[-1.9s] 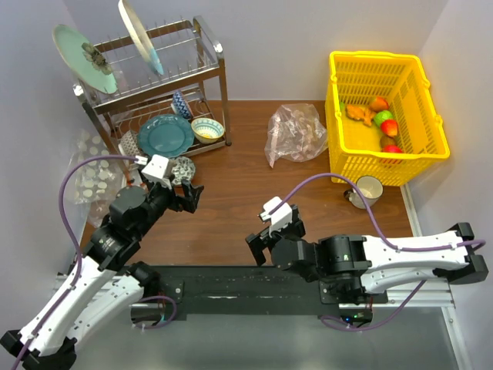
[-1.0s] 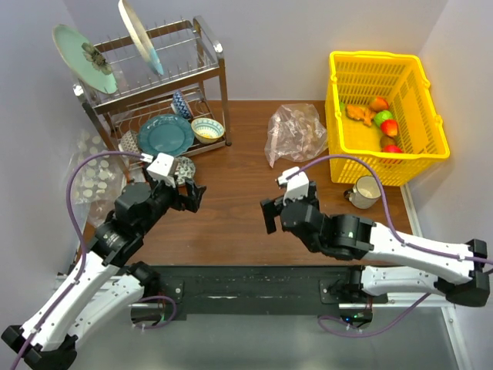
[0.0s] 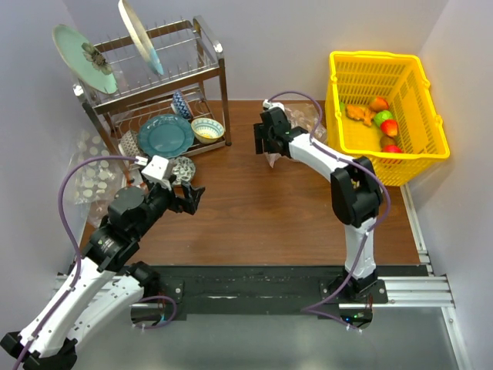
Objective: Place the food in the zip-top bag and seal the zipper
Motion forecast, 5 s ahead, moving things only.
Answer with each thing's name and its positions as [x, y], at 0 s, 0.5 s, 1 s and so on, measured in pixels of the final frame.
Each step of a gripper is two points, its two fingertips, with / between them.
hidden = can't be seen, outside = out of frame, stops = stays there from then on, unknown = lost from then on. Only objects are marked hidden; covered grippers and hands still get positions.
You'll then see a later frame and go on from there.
clear zip-top bag: [296, 134] [297, 141] [286, 183] [275, 192] [267, 214] [269, 196] [269, 195] [269, 197] [267, 198] [259, 199] [261, 201]
robot's left gripper: [177, 176]/[203, 186] [179, 176]/[205, 186] [180, 176]/[206, 187] [196, 180]/[217, 195] [211, 186]/[227, 206] [222, 166]/[237, 187] [235, 170]/[245, 188] [236, 169]/[245, 186] [238, 170]/[246, 186] [234, 162]/[239, 170] [242, 166]/[247, 175]
robot's right gripper: [261, 148]/[281, 146] [275, 161]/[275, 161] [262, 175]/[262, 174] [260, 186]/[260, 186] [259, 184]/[259, 184] [260, 175]/[260, 175] [260, 169]/[260, 170] [259, 169]/[259, 169] [258, 167]/[258, 167] stops

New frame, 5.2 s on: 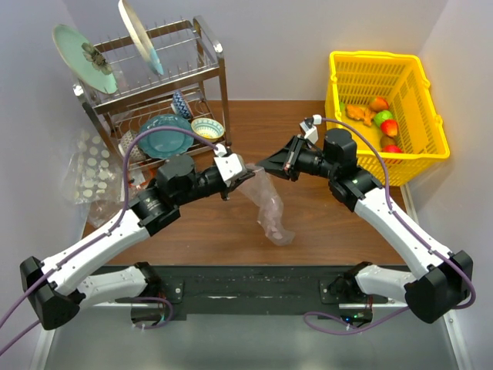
clear zip-top bag: [265, 202] [265, 210] [260, 206] [258, 191] [241, 170] [240, 174] stops
robot's left gripper: [254, 172]/[254, 172] [252, 180]/[252, 180] [240, 173]/[240, 173] [240, 170]/[240, 170] [236, 164]/[236, 164] [240, 173]/[240, 173] [244, 177]/[244, 177] stops
robot's right gripper: [257, 165]/[257, 165] [270, 167]/[277, 169] [253, 193]/[260, 190] [243, 195]/[253, 191] [251, 158]/[268, 154] [256, 185]/[267, 182] [243, 195]/[252, 191] [242, 191]/[251, 187] [241, 189]/[251, 186] [239, 189]/[252, 184] [243, 185]/[254, 182]

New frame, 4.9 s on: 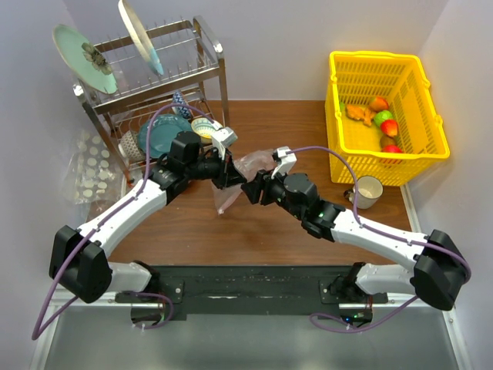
clear zip-top bag: [243, 177] [238, 177] [241, 173] [255, 173] [254, 177] [256, 178] [265, 183] [248, 182] [212, 174] [222, 191] [238, 200]
robot's left gripper: [246, 179]/[246, 179] [246, 175]/[246, 175] [245, 173]/[245, 173] [231, 162]/[240, 170] [234, 164]/[240, 169] [237, 169]/[241, 173] [239, 171]/[239, 171] [232, 169]/[232, 169] [204, 155]/[204, 155] [230, 176]/[230, 176] [247, 189]/[247, 189]
robot's right gripper: [242, 186]/[254, 182] [245, 186]/[256, 183] [252, 183]/[252, 183] [243, 163]/[243, 163] [241, 169]/[241, 169] [242, 171]/[242, 171] [248, 173]/[248, 173] [271, 193]/[271, 193] [241, 195]/[241, 195] [235, 201]/[235, 201] [268, 210]/[268, 210]

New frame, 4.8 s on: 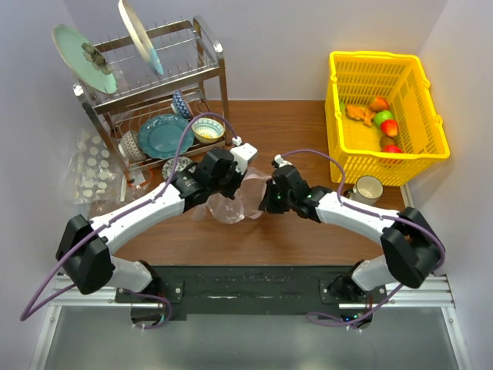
clear zip-top bag: [234, 197] [248, 209] [251, 203] [251, 196] [252, 194] [252, 190] [251, 184] [249, 182] [252, 179] stops
robot's left gripper: [239, 185]/[239, 185] [257, 206]/[257, 206] [257, 195]/[257, 195] [255, 194]/[255, 194] [255, 192]/[255, 192] [253, 188]/[253, 188] [254, 181]/[254, 181] [249, 183]/[249, 183] [252, 179]/[252, 179] [252, 184]/[252, 184] [253, 185]/[253, 185]
robot's right gripper: [261, 208]/[261, 208] [287, 217]/[287, 217] [290, 206]/[300, 205] [289, 185]/[312, 183] [310, 157]/[343, 156] [335, 131]/[374, 133] [347, 102]/[384, 106] [358, 99]/[386, 110] [350, 108]/[366, 124] [341, 102]/[351, 118] [336, 97]/[344, 109]

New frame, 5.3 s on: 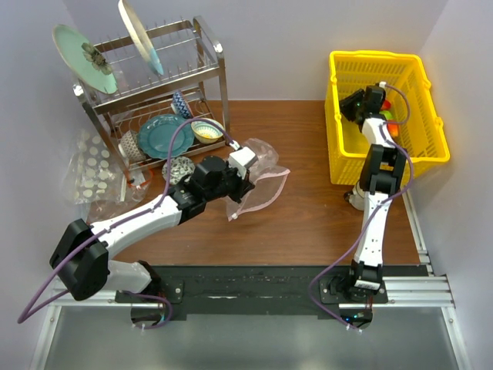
clear zip-top bag: [255, 178] [255, 178] [255, 179] [256, 181] [259, 176] [263, 167] [266, 171] [269, 181] [267, 191] [264, 188] [270, 176]
green starfruit: hidden hidden [350, 108] [362, 109] [334, 136] [306, 175] [294, 186] [286, 184] [280, 184] [260, 191] [266, 179]
robot's left gripper: [254, 185]/[254, 185] [254, 185]/[254, 185] [254, 185]/[254, 185] [254, 186]/[254, 186] [255, 177]/[255, 177] [262, 163]/[262, 163] [266, 168]/[266, 168] [272, 176]/[272, 176] [281, 178]/[281, 178] [279, 172]/[279, 172] [274, 167]/[274, 167]
robot's right gripper: [336, 104]/[339, 109] [343, 106]/[346, 110] [354, 105]/[358, 109] [374, 98]/[379, 102] [330, 125]/[335, 127] [305, 171]/[309, 172] [294, 176]/[298, 177] [287, 174]/[291, 176] [286, 161]/[297, 170] [296, 158]/[312, 164] [294, 178]/[308, 181]

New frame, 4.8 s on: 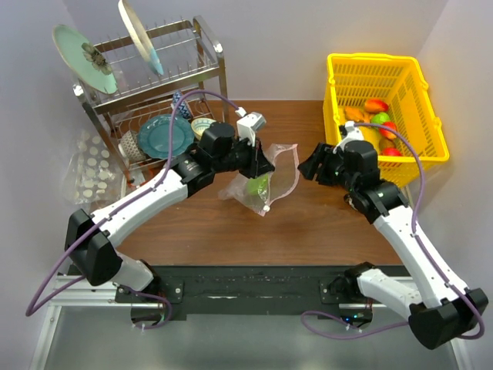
clear zip-top bag: [263, 180] [284, 166] [280, 163] [259, 166] [249, 158] [236, 144] [246, 162] [256, 168] [261, 171] stops
green starfruit: [258, 183] [285, 171] [273, 176] [239, 190] [236, 185] [220, 155] [220, 163] hidden hidden hidden hidden
robot's left gripper: [274, 167]/[274, 167] [272, 165]/[272, 165] [261, 150]/[261, 150] [246, 143]/[246, 143] [228, 136]/[228, 136] [221, 126]/[221, 126] [242, 154]/[242, 154] [262, 171]/[262, 171] stops
robot's right gripper: [299, 166]/[314, 169] [299, 180]/[300, 180] [312, 148]/[312, 148] [289, 158]/[305, 160] [308, 128]/[328, 130] [354, 105]/[378, 115] [365, 130]/[387, 139] [379, 150]/[401, 157] [380, 162]/[399, 169] [380, 152]/[403, 161] [382, 152]/[398, 158]

